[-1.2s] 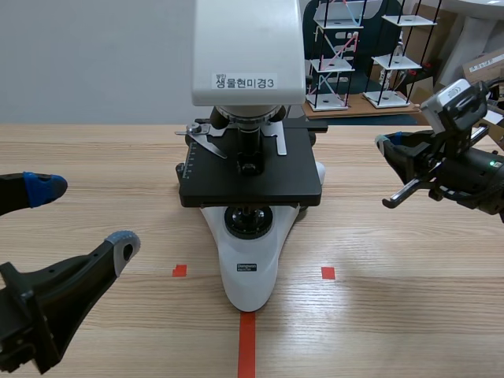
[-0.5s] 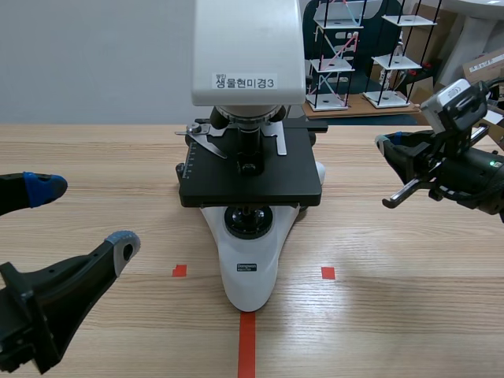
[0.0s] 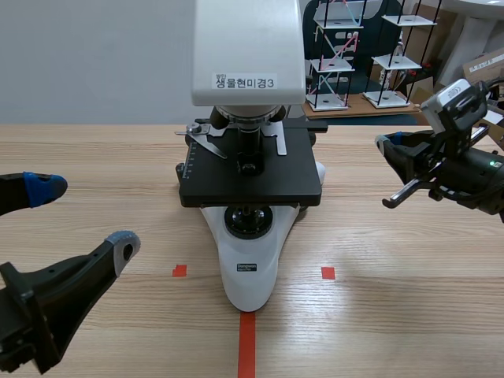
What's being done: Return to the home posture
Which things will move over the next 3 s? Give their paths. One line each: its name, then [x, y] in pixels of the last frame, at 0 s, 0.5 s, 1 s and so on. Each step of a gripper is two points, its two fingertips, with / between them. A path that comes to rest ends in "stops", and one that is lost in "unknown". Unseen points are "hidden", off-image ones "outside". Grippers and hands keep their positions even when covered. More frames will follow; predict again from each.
right gripper: [381, 139]/[378, 141] [413, 147]/[375, 170] [431, 156]/[370, 194] [428, 164]/[363, 211] [424, 173]/[356, 229] stops

